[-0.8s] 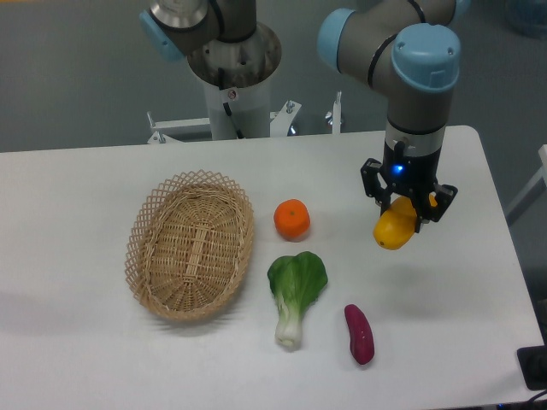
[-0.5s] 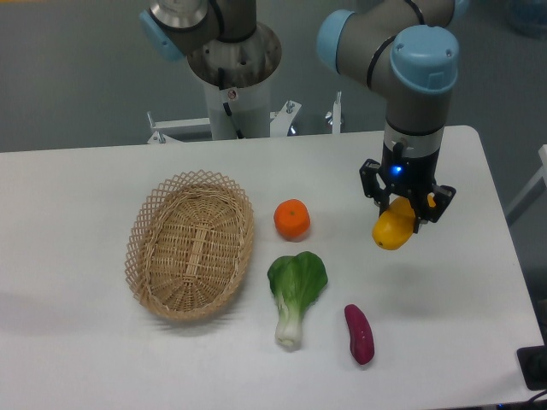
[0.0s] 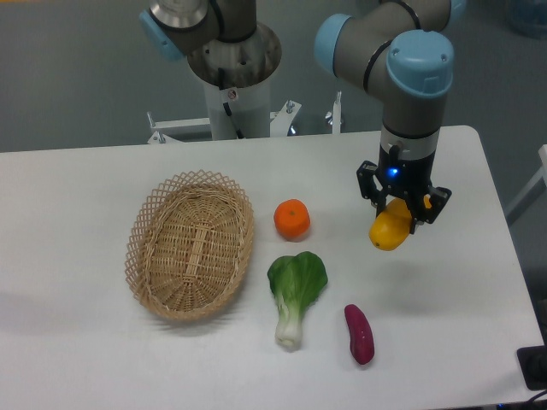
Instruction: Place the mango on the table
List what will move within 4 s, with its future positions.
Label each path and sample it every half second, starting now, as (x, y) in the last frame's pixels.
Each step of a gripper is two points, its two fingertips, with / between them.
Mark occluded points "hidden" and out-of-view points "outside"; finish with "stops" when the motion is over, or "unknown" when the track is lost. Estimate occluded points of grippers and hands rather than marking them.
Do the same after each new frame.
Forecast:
yellow mango: (397, 220) (391, 224) (390, 223) (388, 222) (378, 220) (366, 218) stops
gripper: (409, 227)/(385, 218) (402, 230)/(379, 221) (399, 237)/(378, 227) (404, 229)/(386, 217) (380, 225)/(365, 212) (372, 223)/(356, 209) (386, 228)/(353, 201) (413, 228)/(374, 205) (466, 212)/(417, 195)

